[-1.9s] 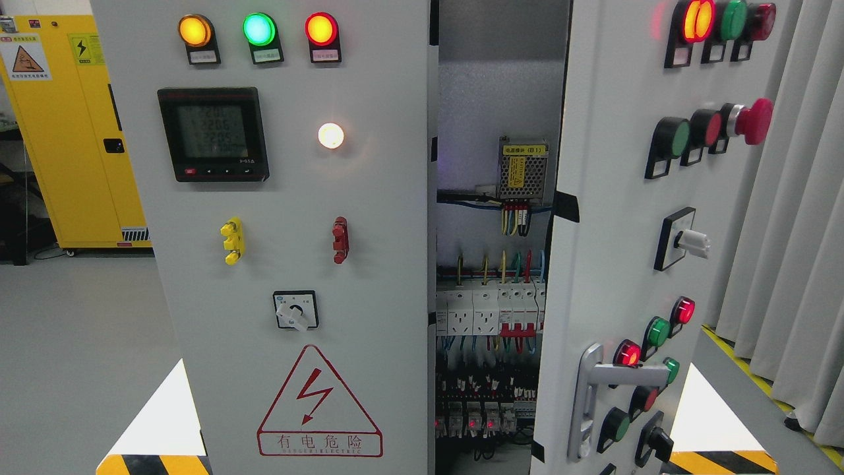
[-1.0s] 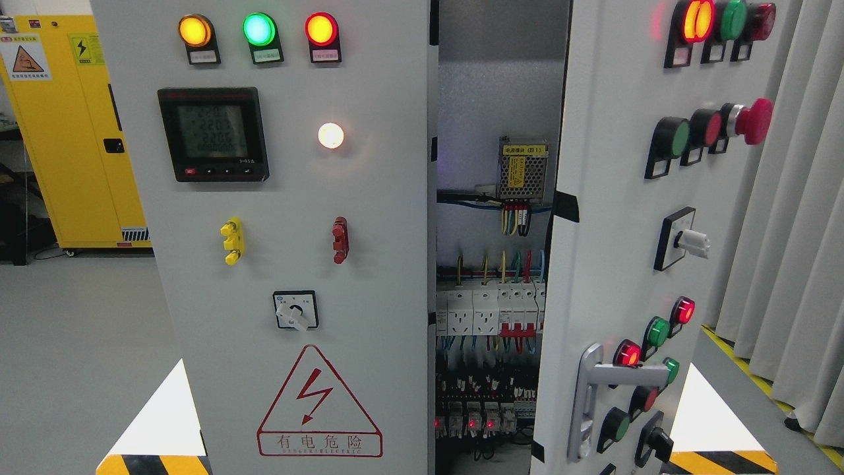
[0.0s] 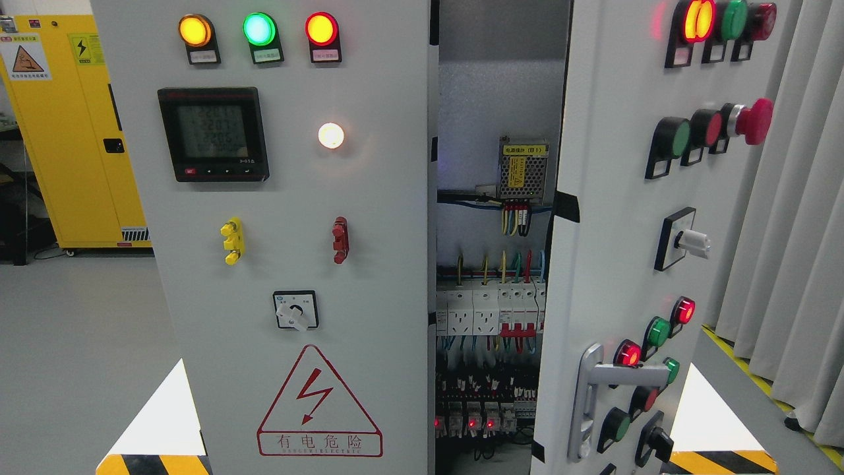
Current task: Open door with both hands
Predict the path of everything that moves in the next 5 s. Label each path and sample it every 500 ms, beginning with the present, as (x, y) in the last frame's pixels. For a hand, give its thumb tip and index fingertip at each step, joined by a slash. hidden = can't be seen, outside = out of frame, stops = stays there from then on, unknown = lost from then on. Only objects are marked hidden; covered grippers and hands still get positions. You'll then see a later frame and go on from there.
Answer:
grey cabinet door with buttons and handle: (646, 235) (646, 235) (646, 235) (646, 235) (646, 235) (646, 235) (646, 235) (646, 235) (650, 235) (695, 235) (746, 243)
left robot hand: outside outside outside (309, 388)/(389, 388) (334, 334)/(417, 332) (376, 258)/(463, 257) (423, 214)/(514, 218) (483, 194)/(569, 205) (535, 193)/(613, 209) (586, 199)/(672, 217) (659, 212)/(756, 235)

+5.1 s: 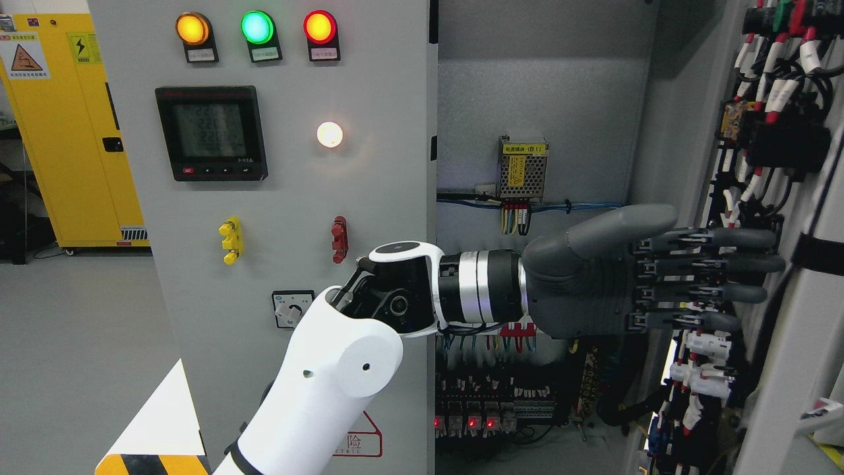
grey cabinet door with buttons and handle: (757, 245) (764, 249) (770, 253) stops
left robot hand: (675, 215)/(775, 239) (744, 219)/(810, 246) (812, 223)/(843, 253) (839, 235)/(843, 266) (794, 210)/(843, 238) (714, 229)/(813, 248) (574, 360)/(626, 361) (509, 447)/(549, 443) outside outside outside

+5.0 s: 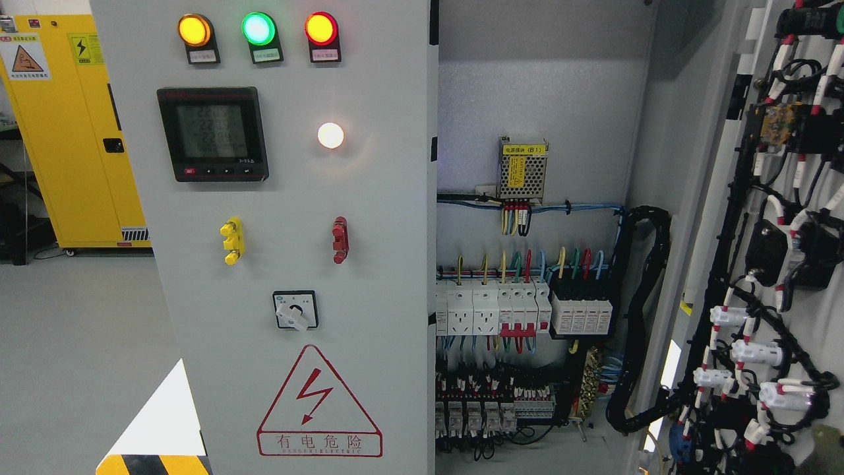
right robot hand: outside outside outside outside outside outside outside outside (464, 391)/(489, 334) (453, 333)/(480, 283) (441, 307)/(470, 260)

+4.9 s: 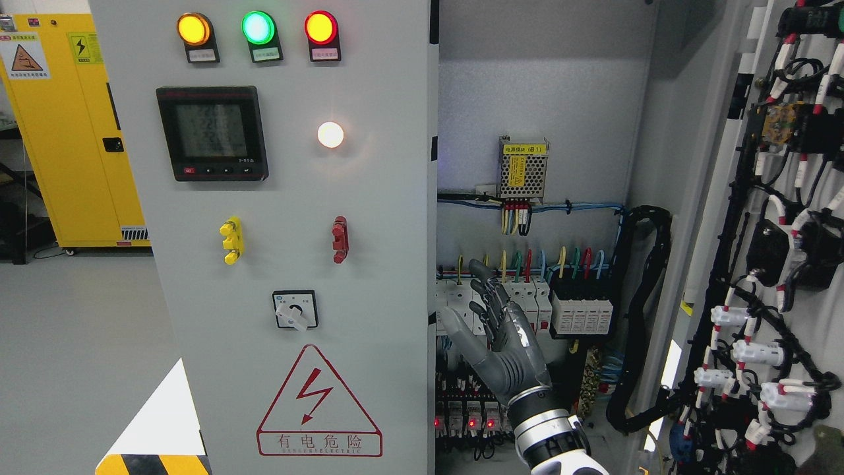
right robot hand: (443, 309)/(472, 261) (433, 298)/(459, 252) (421, 301)/(439, 251) (431, 287)/(446, 244) (435, 285)/(441, 243) (437, 286)/(433, 244) (439, 275)/(433, 235) (433, 272)/(427, 234) (435, 270)/(423, 234) (437, 263)/(417, 230) (438, 256)/(412, 223)

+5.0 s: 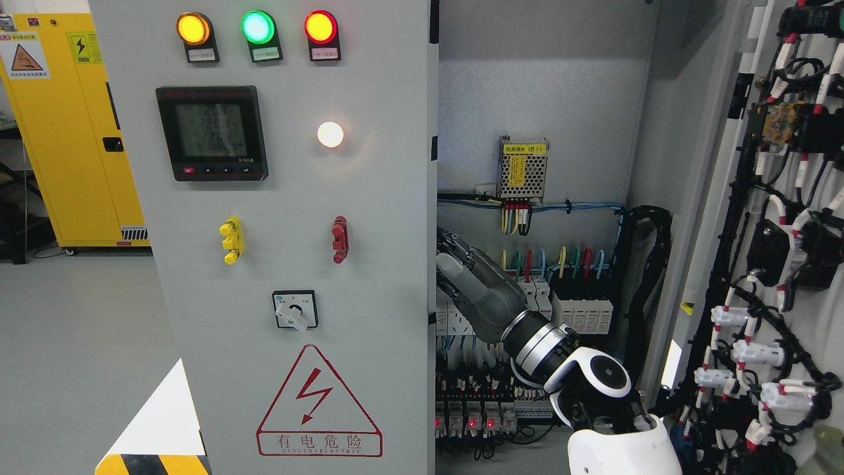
grey cabinet door with meter and warning sign: (287, 230) (287, 230) (286, 231) (284, 232) (261, 234) (131, 237) (78, 253) stops
right robot hand: (438, 256)/(411, 223) (435, 257)/(406, 227) (436, 253)/(404, 223) (436, 248)/(401, 219) (440, 245)/(399, 215) (440, 264)/(396, 231) (395, 348)/(347, 307) (328, 425)/(285, 373) (281, 446)/(207, 434) outside outside

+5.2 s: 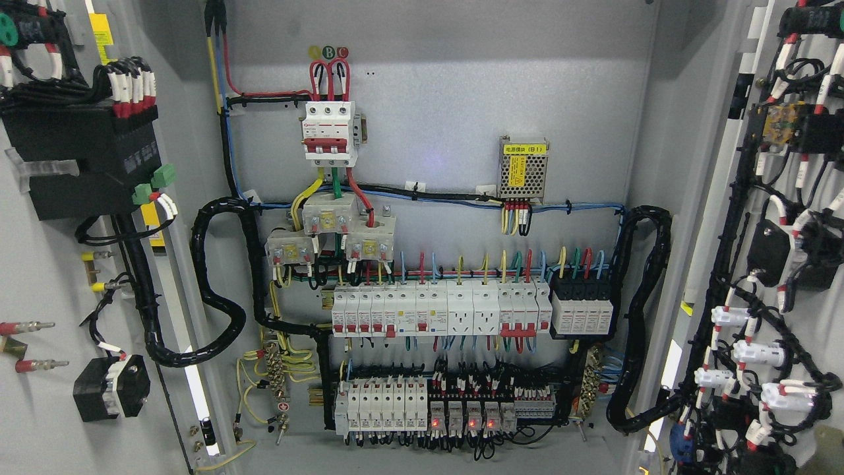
right robot hand: outside outside outside outside (287, 474)/(241, 464) (358, 474)/(335, 458) outside outside outside outside outside

